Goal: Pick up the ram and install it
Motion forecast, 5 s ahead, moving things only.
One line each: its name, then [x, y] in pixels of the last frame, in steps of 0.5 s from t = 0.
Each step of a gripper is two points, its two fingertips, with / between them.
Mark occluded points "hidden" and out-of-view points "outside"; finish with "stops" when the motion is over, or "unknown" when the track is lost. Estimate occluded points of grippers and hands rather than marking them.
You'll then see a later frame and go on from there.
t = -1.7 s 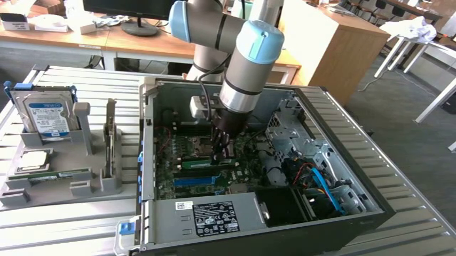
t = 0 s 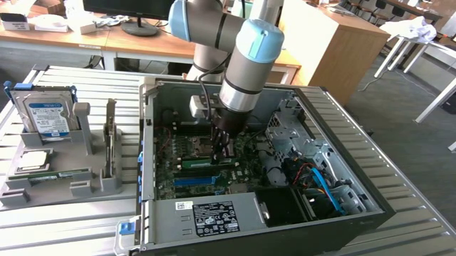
gripper: [213, 163]/[214, 164] [213, 163]/[214, 164] [213, 163]/[213, 164] [213, 163]/[213, 164] [213, 162]/[214, 165] [214, 159]/[215, 162] [215, 153]/[216, 157] [218, 152]/[219, 152] [227, 152]/[227, 152] [235, 151]/[235, 151] [240, 151]/[241, 151]

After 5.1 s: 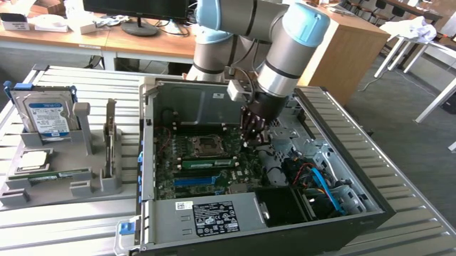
gripper: [242, 151]/[242, 151] [244, 151]/[244, 151] [247, 152]/[247, 152] [247, 152]/[247, 152] [247, 152]/[247, 152] [248, 152]/[248, 152] [254, 151]/[254, 151] stops

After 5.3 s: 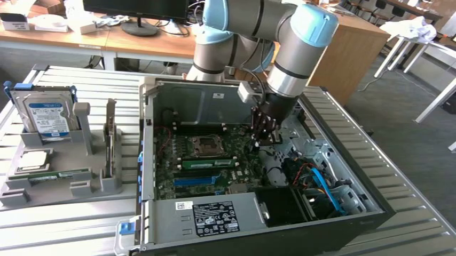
gripper: [254, 151]/[254, 151] [250, 152]/[250, 152] [244, 153]/[244, 153] [239, 155]/[239, 155] [233, 157]/[233, 157] [233, 157]/[233, 157] [232, 158]/[232, 158] [232, 159]/[232, 159] [232, 161]/[232, 161] [232, 160]/[232, 160] [232, 157]/[232, 157]

